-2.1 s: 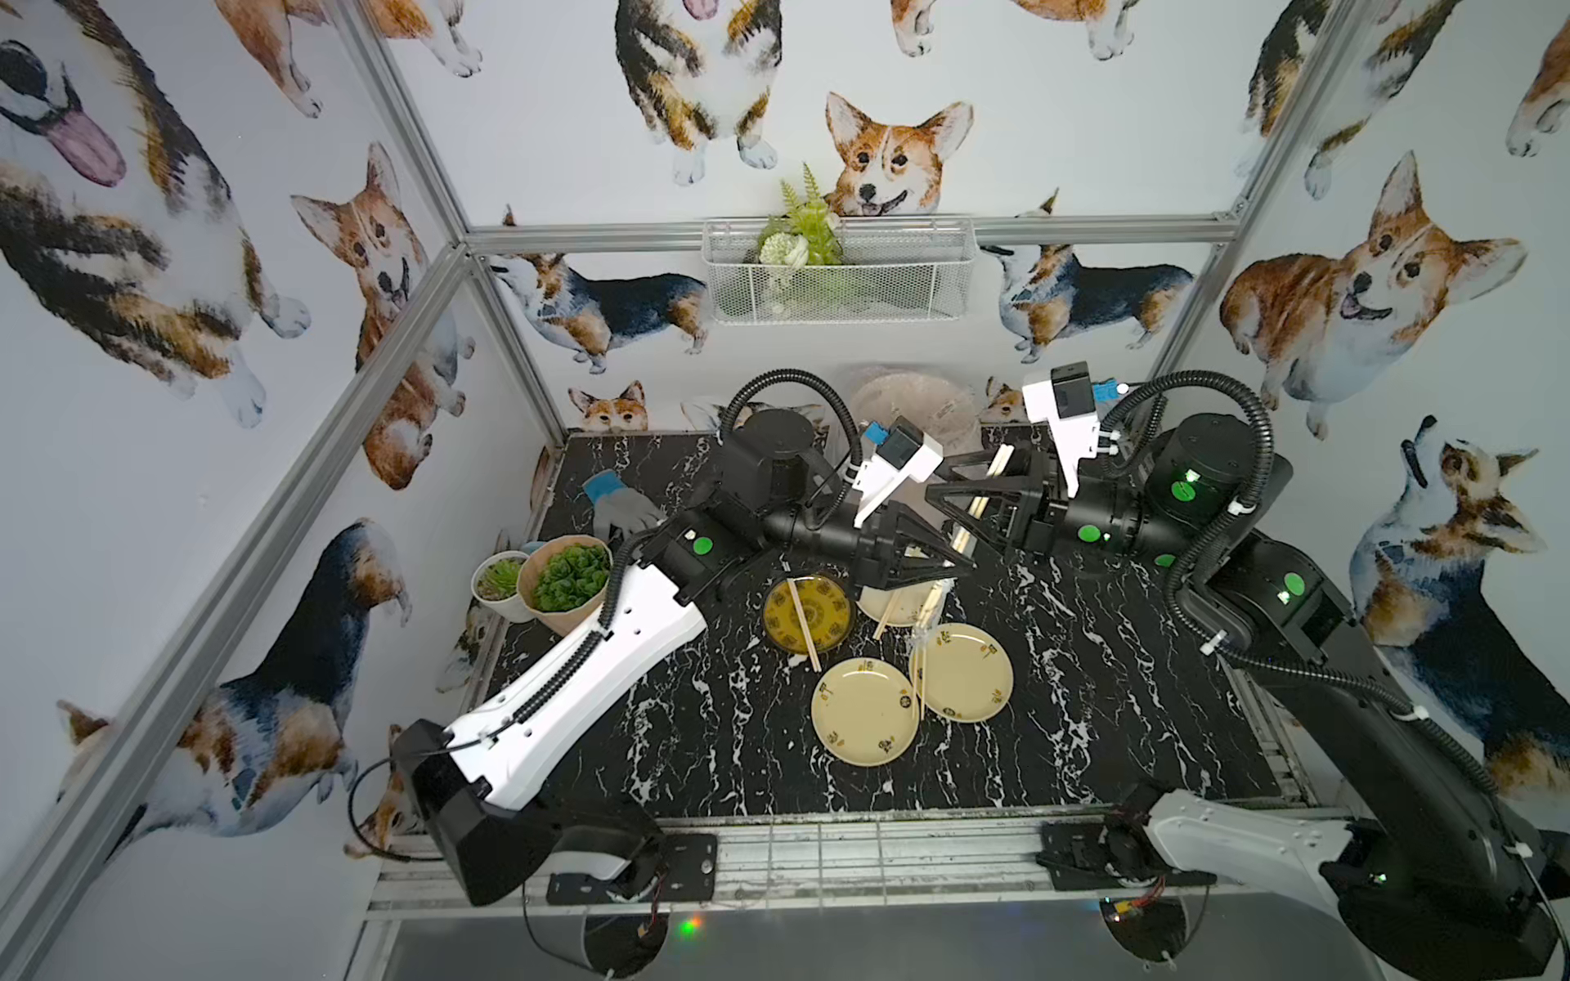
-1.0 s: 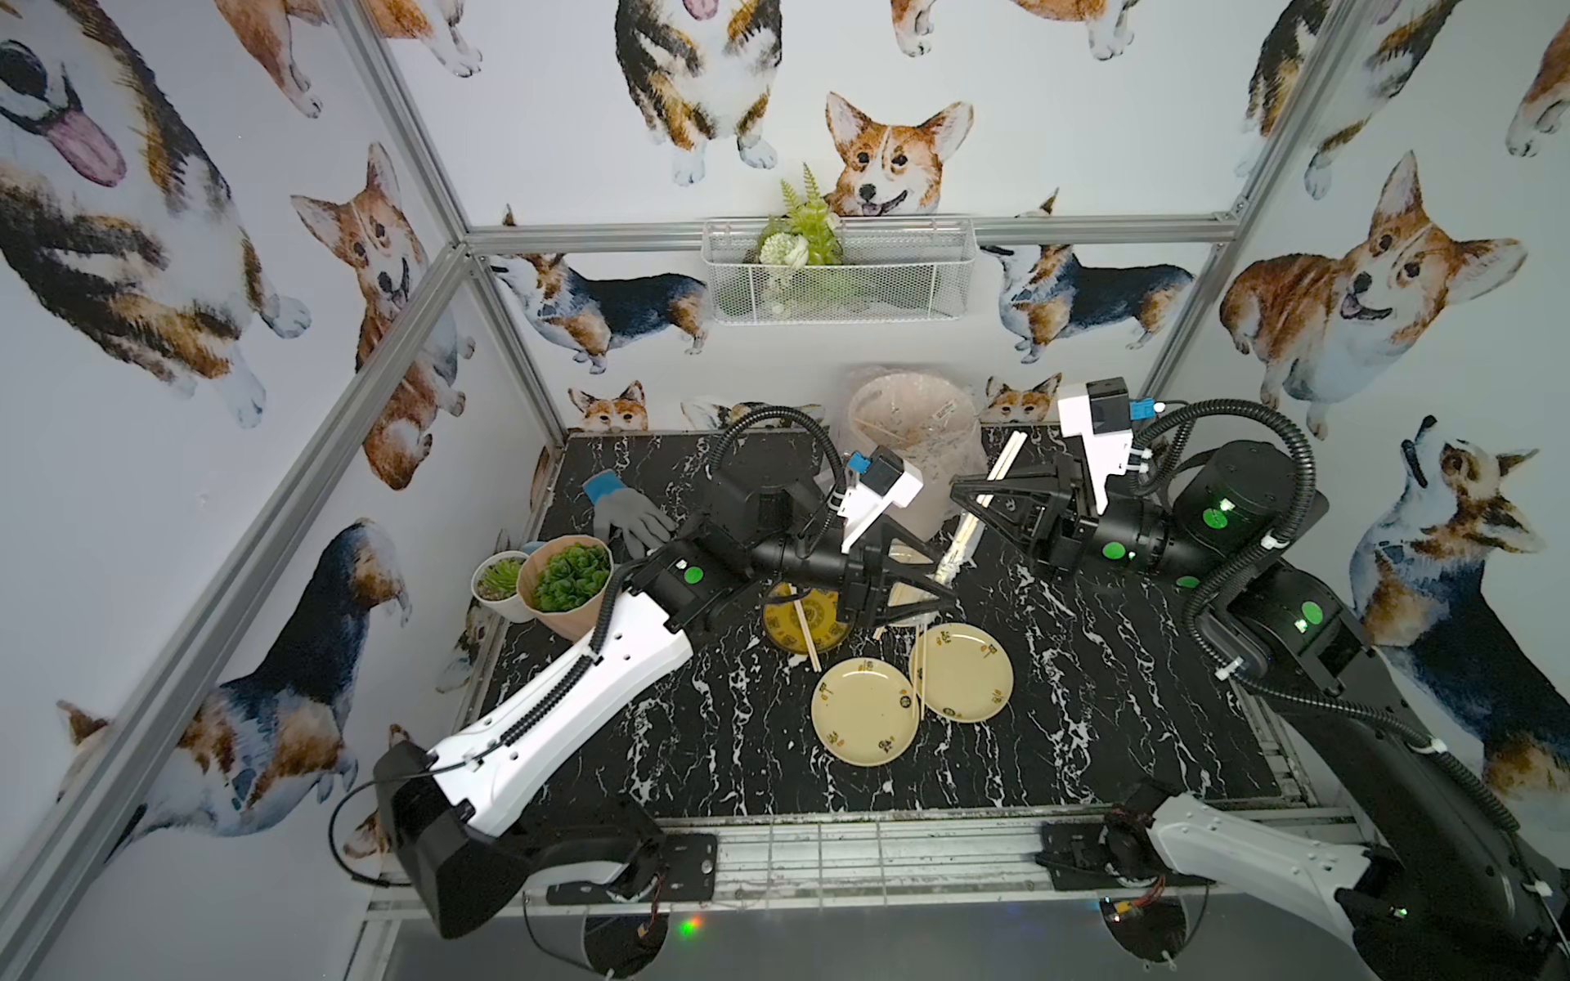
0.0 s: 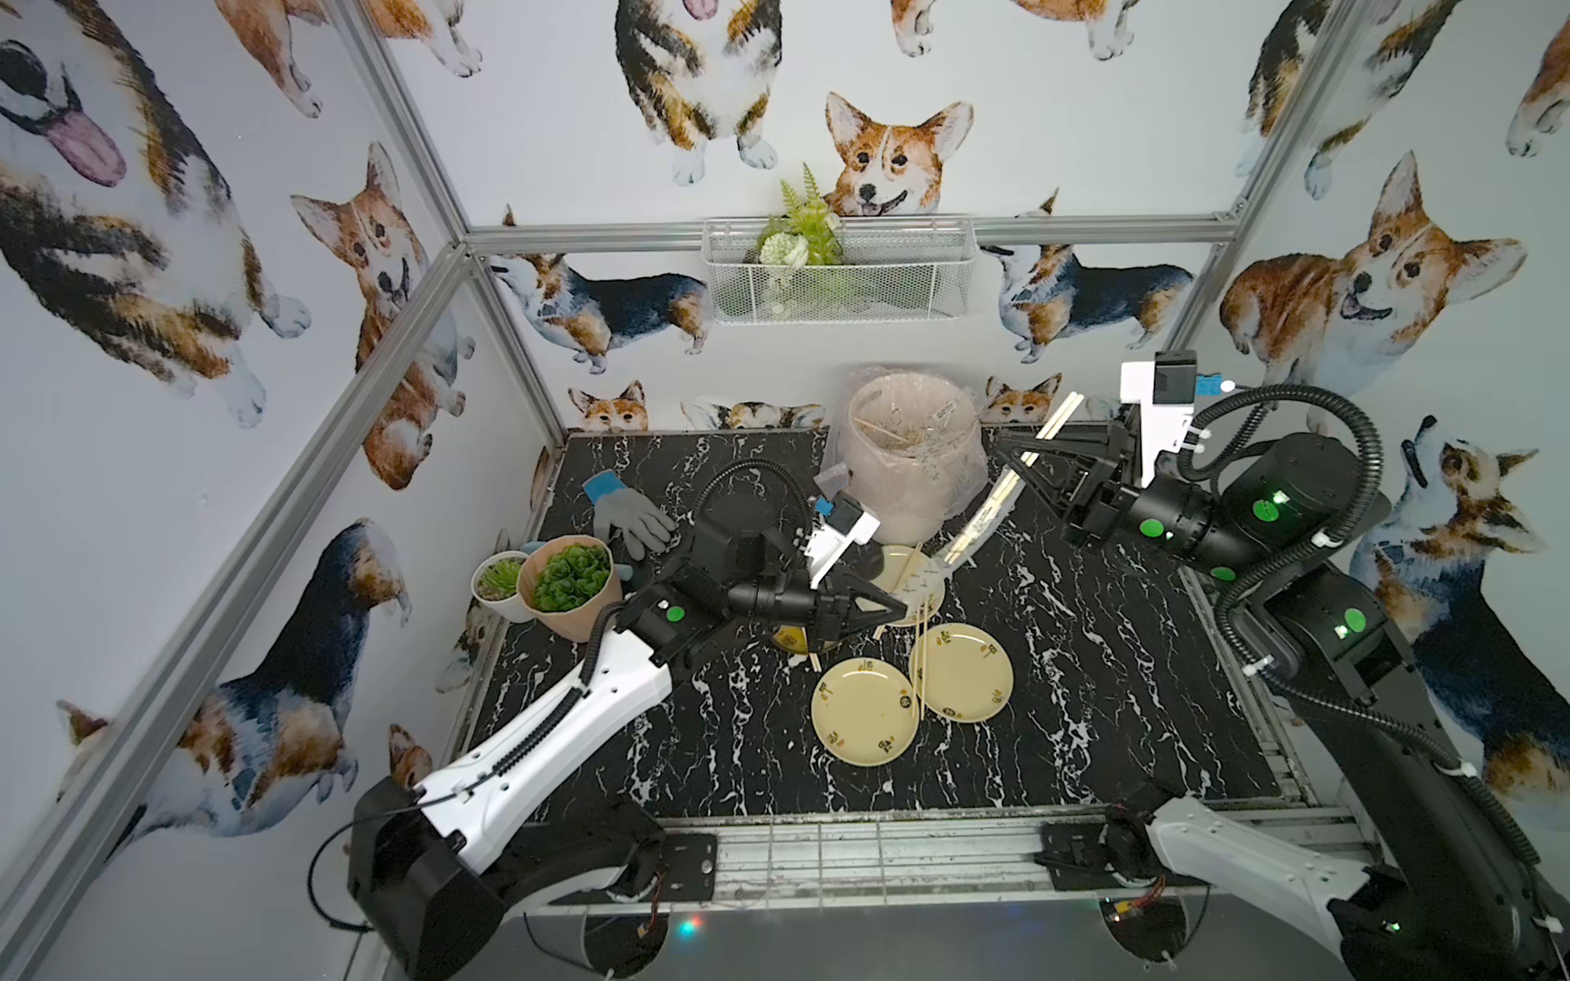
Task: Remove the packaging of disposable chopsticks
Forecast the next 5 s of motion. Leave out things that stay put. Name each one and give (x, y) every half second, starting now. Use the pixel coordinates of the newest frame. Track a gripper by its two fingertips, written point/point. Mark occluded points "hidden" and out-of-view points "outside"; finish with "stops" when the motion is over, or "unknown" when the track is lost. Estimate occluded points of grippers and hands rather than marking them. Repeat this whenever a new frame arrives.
pair of wooden chopsticks: (1016, 481) (1052, 439) (961, 593) (890, 703) (877, 718) stops
clear plastic chopstick wrapper: (966, 535) (794, 521) (748, 498) (728, 487) (731, 496) stops
robot's left gripper: (904, 610)/(904, 610) (768, 592)/(768, 592) (685, 534)/(685, 534) (678, 544)/(678, 544) (674, 548)/(674, 548) stops
robot's right gripper: (1000, 442)/(1001, 441) (1042, 400)/(1043, 398) (880, 572)/(881, 571) (860, 666)/(861, 666) (855, 694)/(857, 694) stops

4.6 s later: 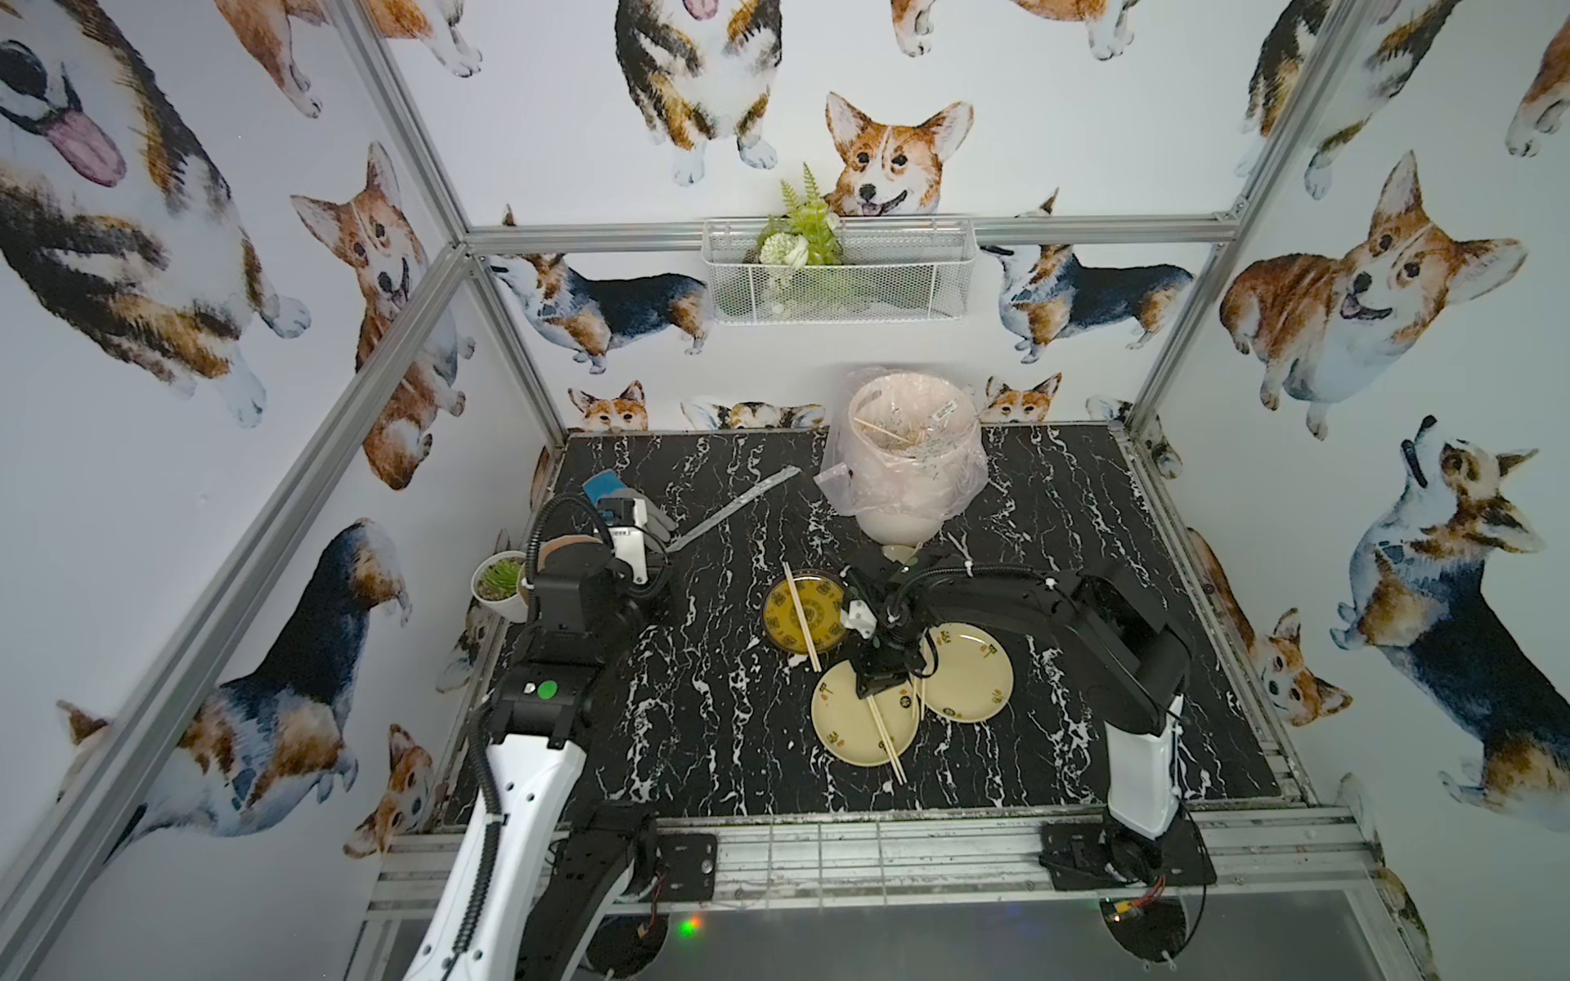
clear plastic chopstick wrapper: (734, 508) (734, 508) (734, 506) (756, 491) (870, 462) (969, 484) (973, 486) (958, 414) (929, 319) (913, 370) (912, 382)
robot's left gripper: (672, 556)/(672, 556) (672, 556)/(672, 556) (672, 556)/(672, 556) (684, 534)/(684, 534) (835, 514)/(835, 514) (917, 530)/(917, 530) (923, 536)/(923, 536) (882, 514)/(906, 538) (783, 516)/(821, 530) (791, 511)/(830, 522) (747, 492)/(796, 500)
robot's right gripper: (860, 695)/(866, 694) (860, 693)/(869, 692) (859, 688)/(874, 685) (876, 669)/(894, 665) (885, 593)/(907, 578) (934, 540)/(954, 508) (925, 526)/(941, 501) (950, 443)/(951, 442) (911, 362)/(912, 361) (923, 416)/(951, 412) (981, 434)/(1018, 431)

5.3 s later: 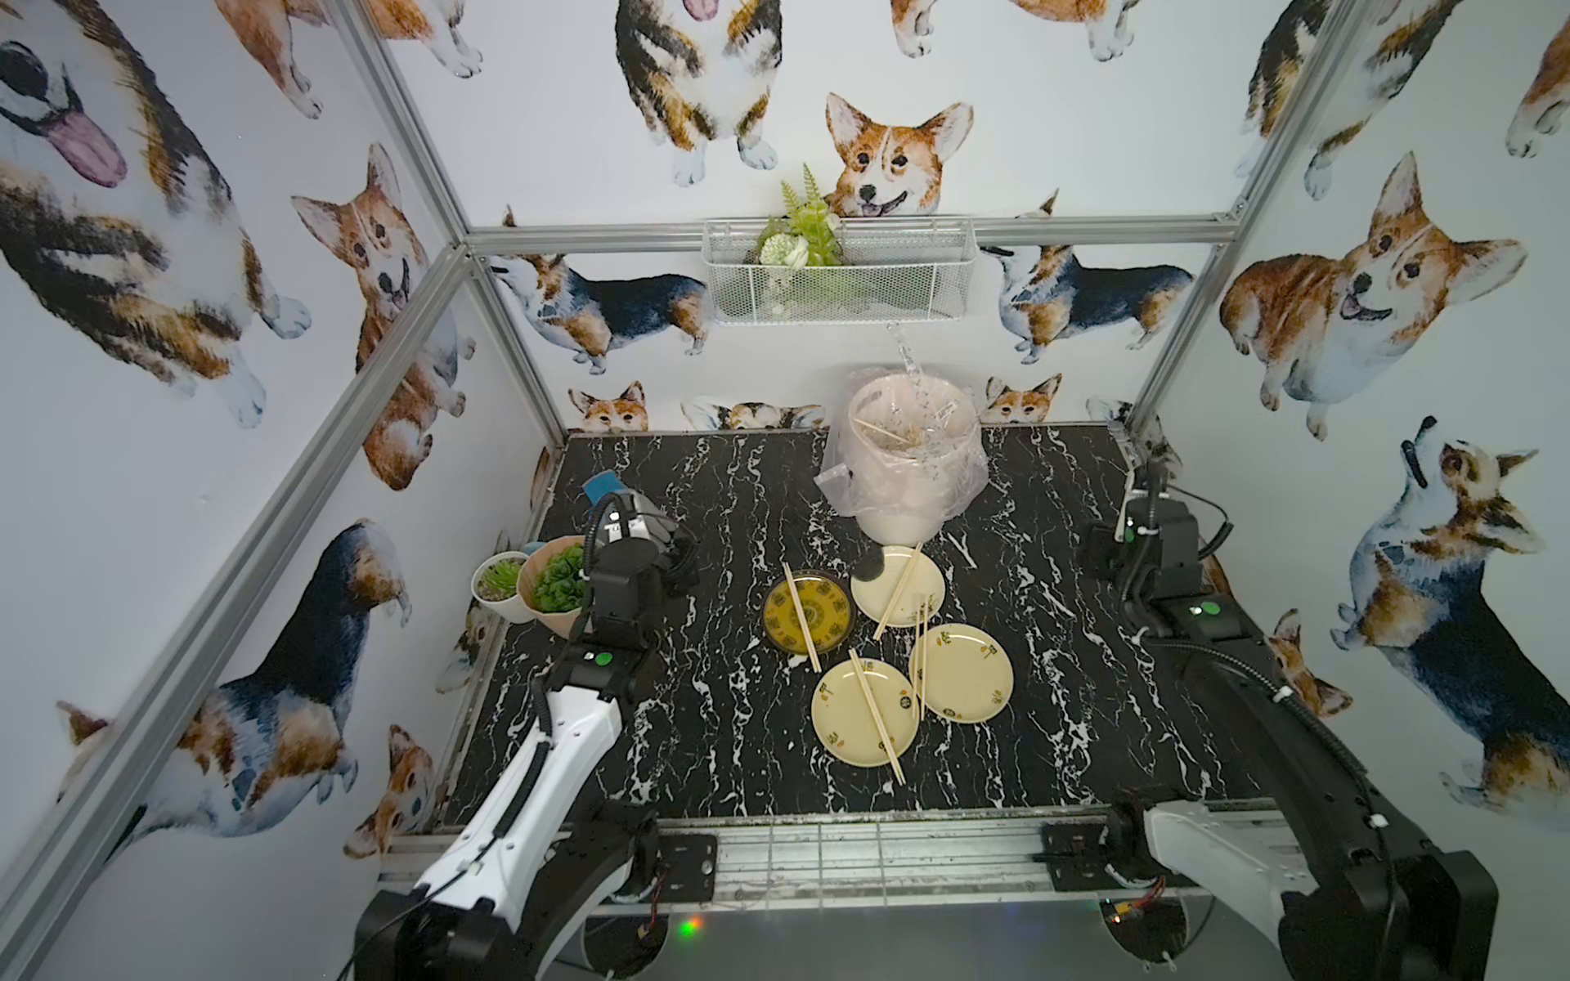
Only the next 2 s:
terracotta pot with green plant: (569, 584) (579, 581) (635, 550) (664, 535) (663, 537)
grey glove with blue cuff: (628, 513) (628, 513) (620, 478) stops
robot's left gripper: (618, 544)/(678, 531) (595, 595)/(654, 580) (630, 573)/(686, 569) (648, 560)/(705, 561) (646, 562)/(703, 562)
robot's right gripper: (1087, 524)/(1139, 530) (1058, 589)/(1103, 594) (1050, 569)/(1096, 571) (1058, 561)/(1118, 570) (1058, 561)/(1118, 570)

